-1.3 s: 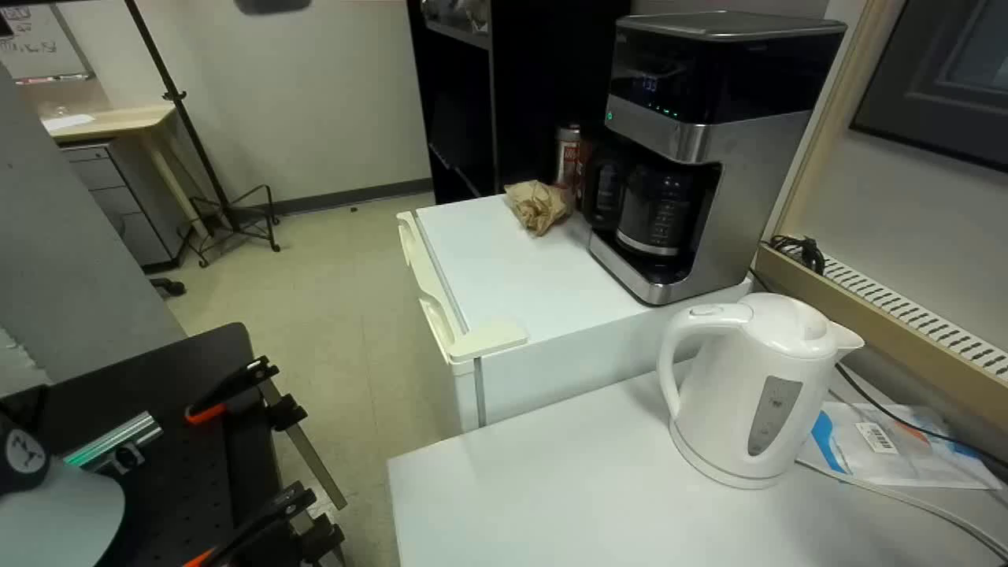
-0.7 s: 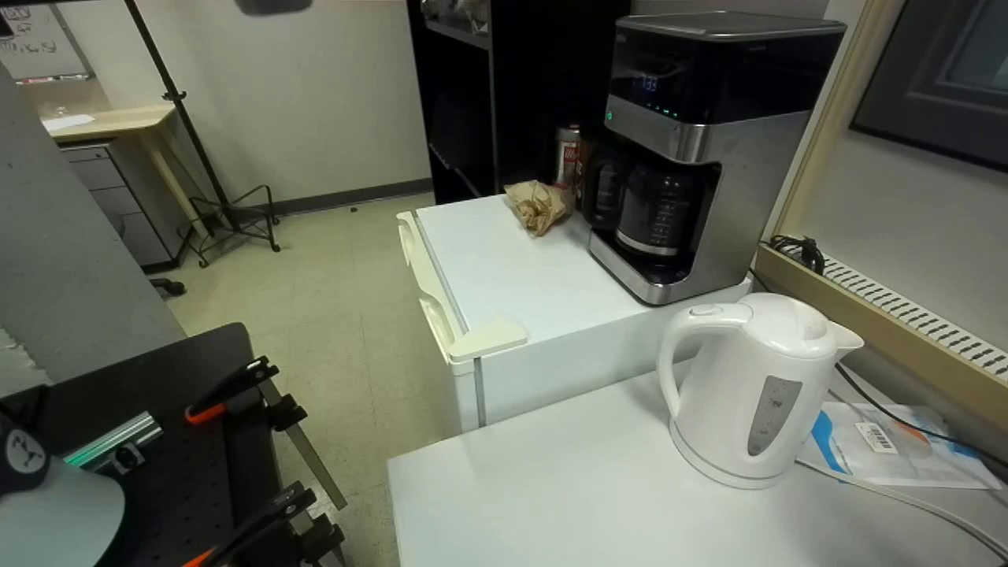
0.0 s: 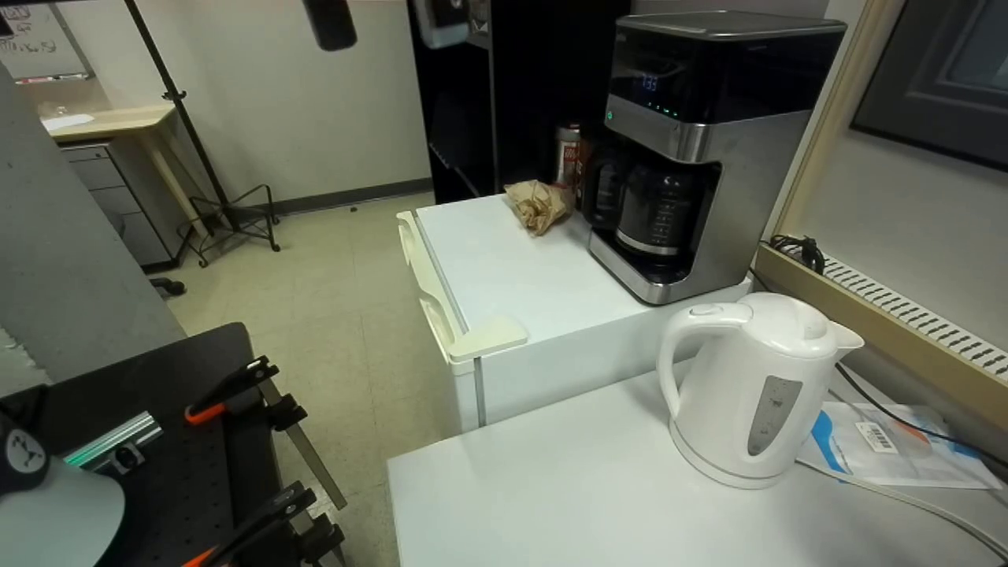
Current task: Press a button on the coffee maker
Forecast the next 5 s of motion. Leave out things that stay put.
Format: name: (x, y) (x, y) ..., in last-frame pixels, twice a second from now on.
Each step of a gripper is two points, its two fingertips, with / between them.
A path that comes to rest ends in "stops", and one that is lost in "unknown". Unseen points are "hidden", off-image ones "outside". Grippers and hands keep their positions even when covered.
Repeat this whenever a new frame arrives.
gripper: (440, 44)/(343, 53) (530, 86)/(453, 104) (578, 120)/(564, 126) (617, 118)/(616, 118) (655, 118)/(654, 118) (658, 119)/(657, 119) (660, 121)/(659, 121) (667, 121)/(666, 122) (667, 127)/(666, 127) (651, 134)/(650, 135) (613, 132)/(612, 133)

